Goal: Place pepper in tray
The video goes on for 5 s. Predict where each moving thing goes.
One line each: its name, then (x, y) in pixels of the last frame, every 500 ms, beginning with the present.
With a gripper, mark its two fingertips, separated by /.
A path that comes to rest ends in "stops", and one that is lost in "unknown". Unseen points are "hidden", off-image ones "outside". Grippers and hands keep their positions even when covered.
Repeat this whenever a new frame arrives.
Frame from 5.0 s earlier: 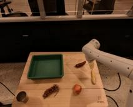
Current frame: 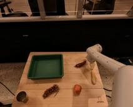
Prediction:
robot's right gripper: (92, 68)/(86, 58) (92, 68)/(87, 59) (93, 69)/(87, 59) (93, 69)/(87, 59) (93, 69)/(87, 59) (93, 69)/(87, 59) (94, 69)/(87, 59) (94, 69)/(87, 59) (94, 68)/(87, 59) (93, 68)/(87, 59) (91, 68)/(83, 59)

